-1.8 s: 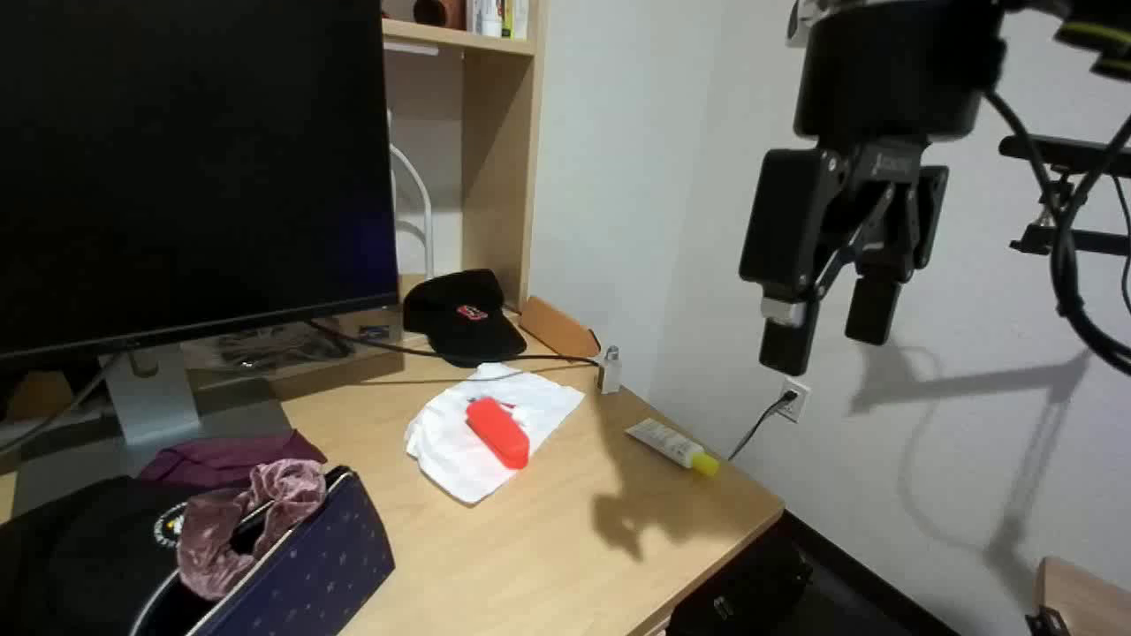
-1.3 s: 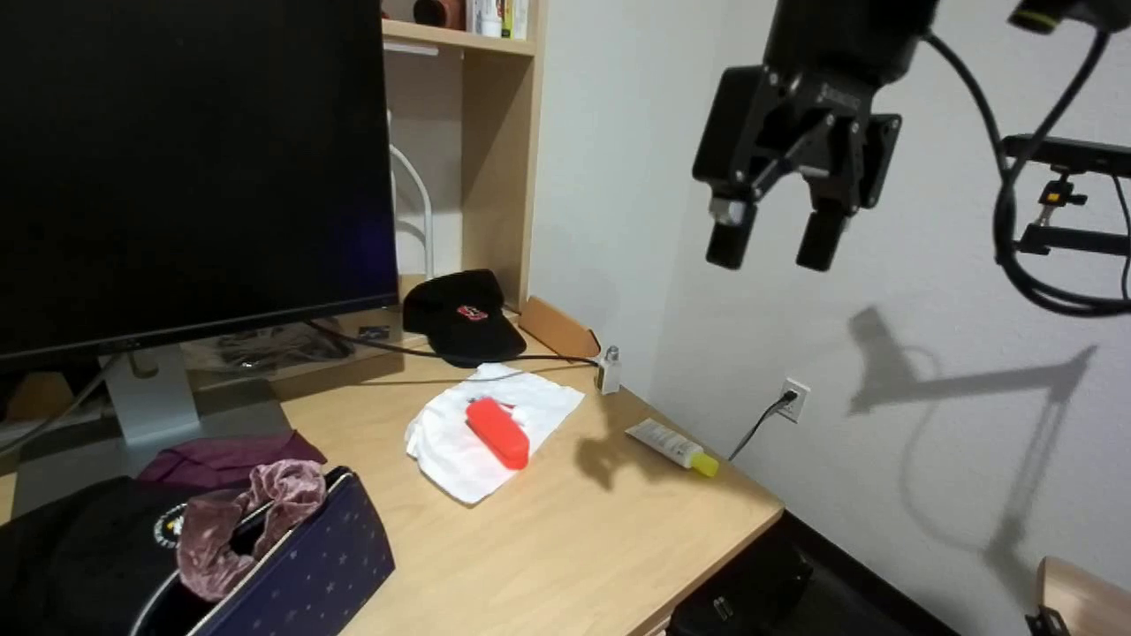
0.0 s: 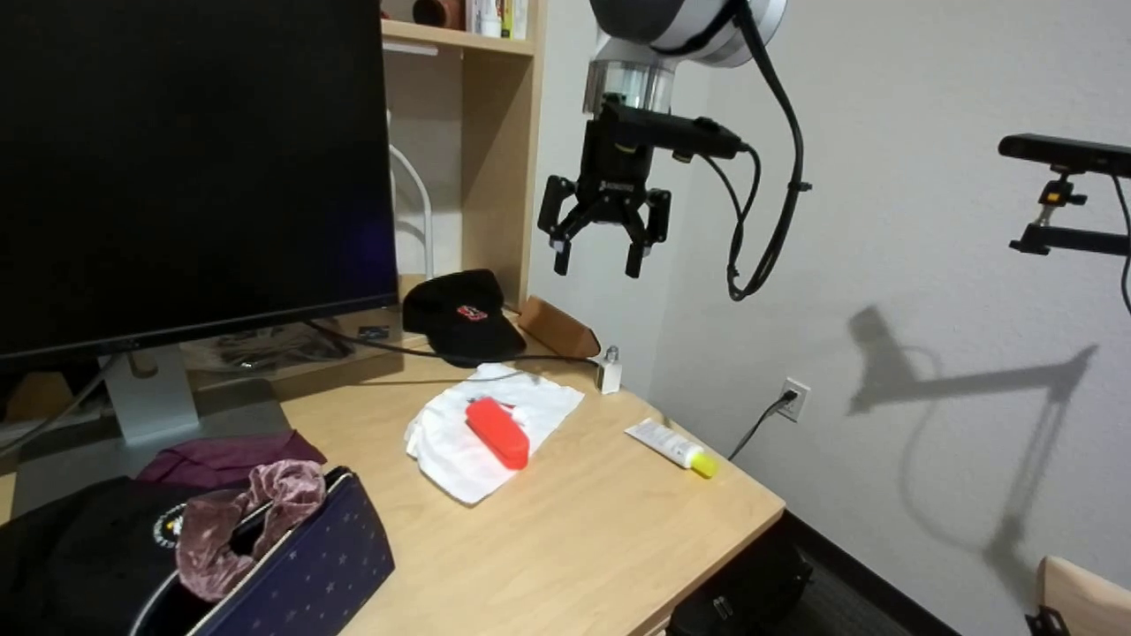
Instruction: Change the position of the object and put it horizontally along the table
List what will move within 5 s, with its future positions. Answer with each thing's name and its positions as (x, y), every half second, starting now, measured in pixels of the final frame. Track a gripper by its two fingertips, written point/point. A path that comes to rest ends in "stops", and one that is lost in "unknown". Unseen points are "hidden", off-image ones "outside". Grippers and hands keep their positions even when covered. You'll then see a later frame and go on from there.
gripper: (631, 276)/(565, 274) (641, 269)/(582, 267) (644, 317)/(599, 321) (637, 337)/(592, 340) (633, 324)/(589, 329) (621, 324)/(578, 331) (606, 327)/(564, 333) (597, 328)/(555, 333) (597, 340)/(555, 345) (595, 341)/(569, 344) (589, 338)/(568, 341)

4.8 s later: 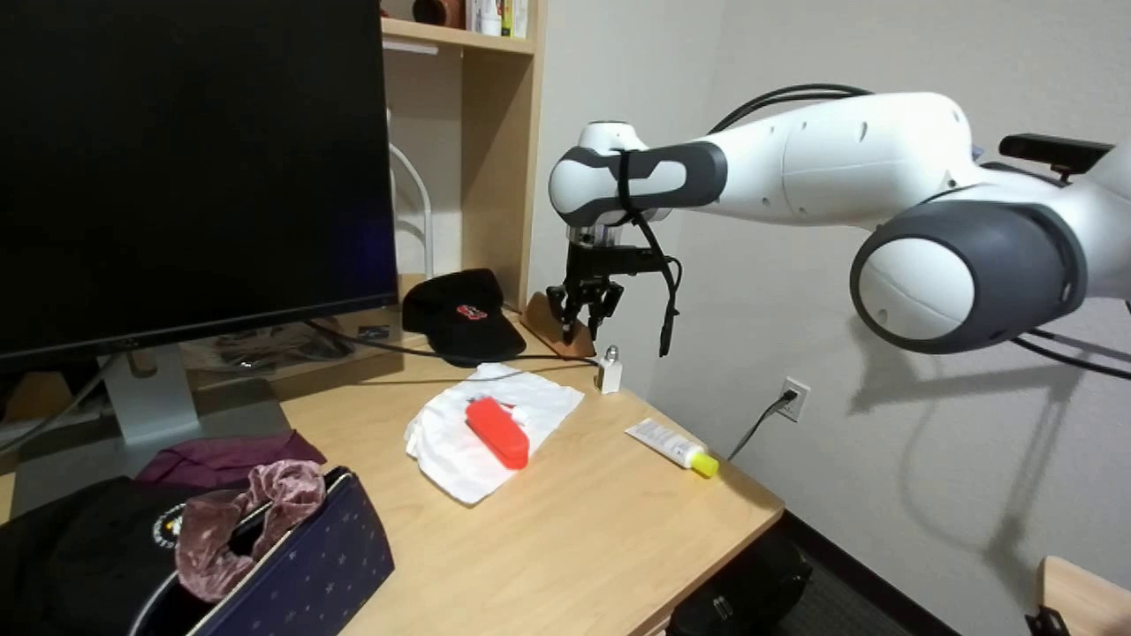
gripper: (591, 339)/(571, 342) (578, 328)/(557, 331) (571, 288)/(550, 290) (582, 295)/(542, 296) (586, 314)/(541, 317) (591, 337)/(547, 341) (587, 348)/(542, 353) (592, 343)/(550, 358) (590, 356)/(563, 366) (592, 356)/(565, 367) (598, 348)/(556, 364)

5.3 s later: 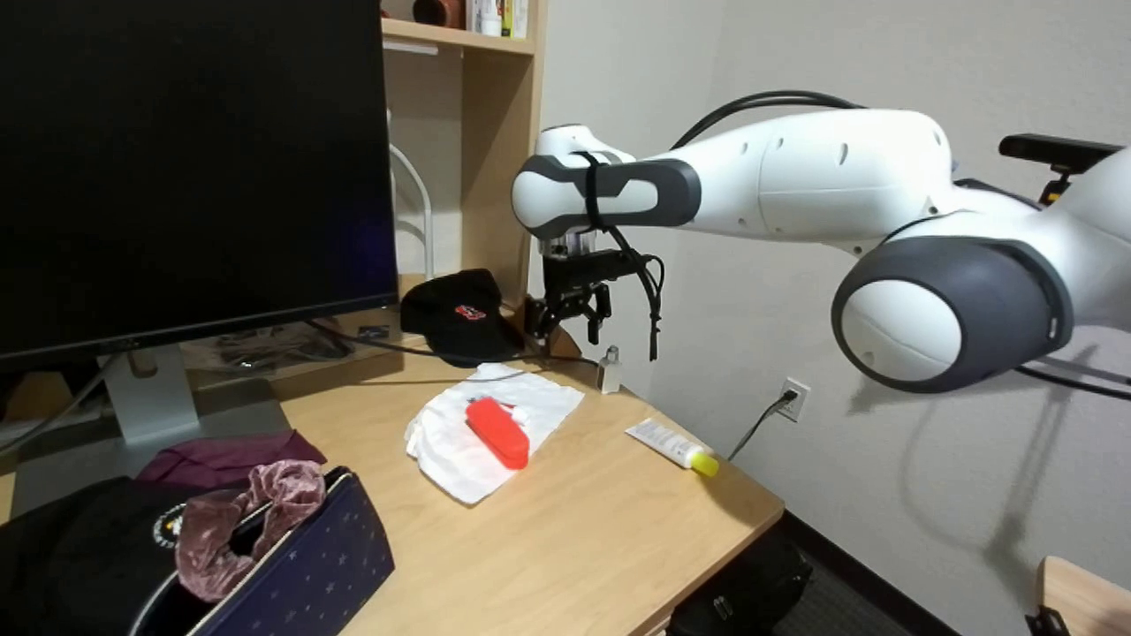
tan glasses case: (544, 332) (544, 332) (544, 332) (545, 332) (546, 329) (542, 317) (539, 306) (537, 298) (537, 295) (537, 292) (532, 280)
gripper: (593, 343)/(550, 356) (587, 333)/(542, 344) (583, 336)/(544, 344) (570, 340)/(552, 344) (564, 335)/(554, 337) (558, 297)/(549, 298) (556, 284)/(547, 285) (580, 305)/(573, 306) (592, 287)/(587, 288) (588, 279)/(584, 281) (577, 274)/(573, 277)

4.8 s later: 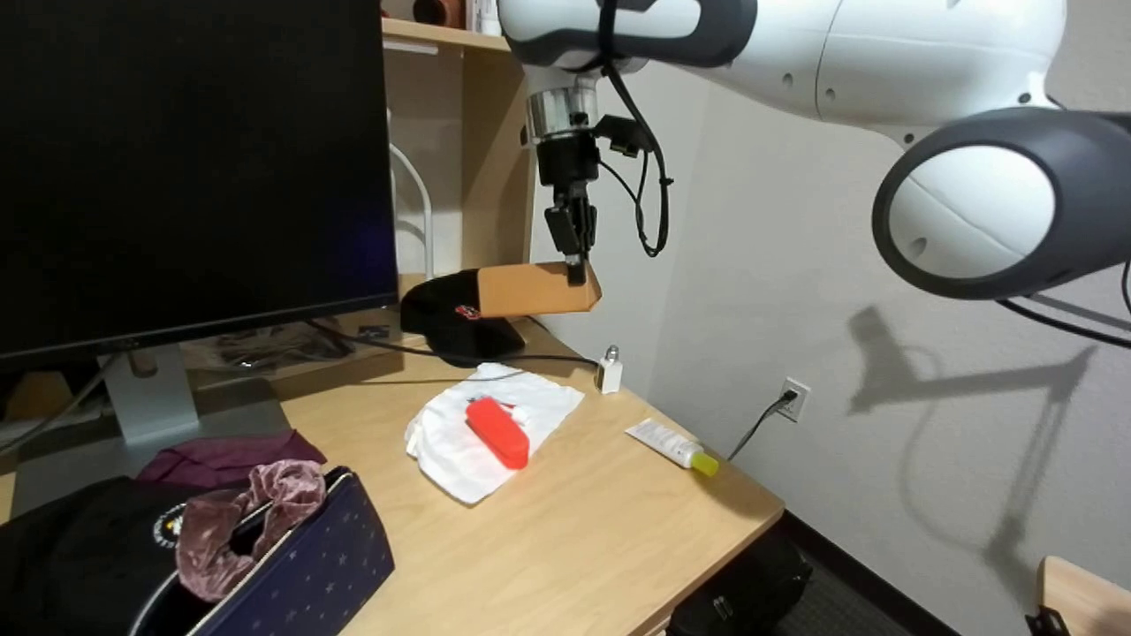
tan glasses case: (537, 290) (523, 266) (509, 242) (504, 258) (500, 280) (497, 302) (468, 296) (461, 303) (463, 317) (463, 322) (458, 314)
gripper: (584, 281)/(580, 283) (567, 259)/(564, 262) (552, 240)/(548, 244) (546, 244)/(544, 248) (519, 284)/(520, 288) (543, 279)/(548, 282) (504, 261)/(510, 265) (510, 270)/(516, 274) (523, 303)/(529, 306) (503, 286)/(509, 290) (497, 271)/(505, 275)

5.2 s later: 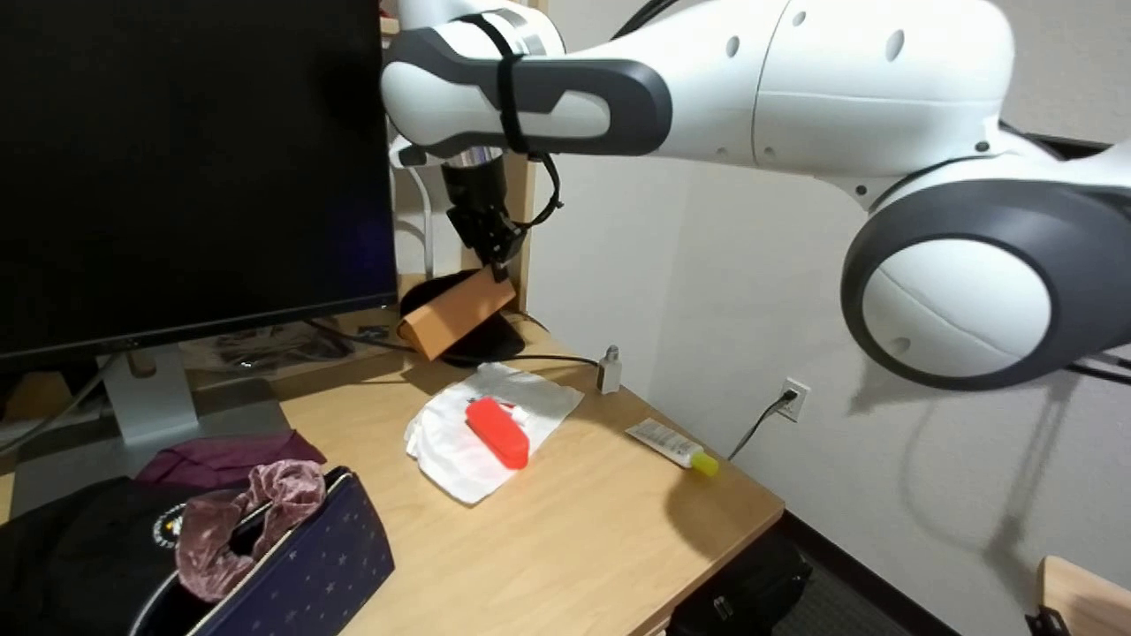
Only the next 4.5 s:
tan glasses case: (458, 313) (481, 314) (489, 324) (495, 335) (499, 343) (490, 348) (495, 362) (503, 369) stops
gripper: (496, 275)/(503, 279) (525, 289)/(530, 293) (543, 303)/(547, 307) (541, 331)/(544, 336) (542, 332)/(546, 337) (534, 327)/(539, 332) (536, 336)/(541, 340) (545, 344)/(557, 353) (537, 296)/(554, 318) (579, 238)/(582, 257)

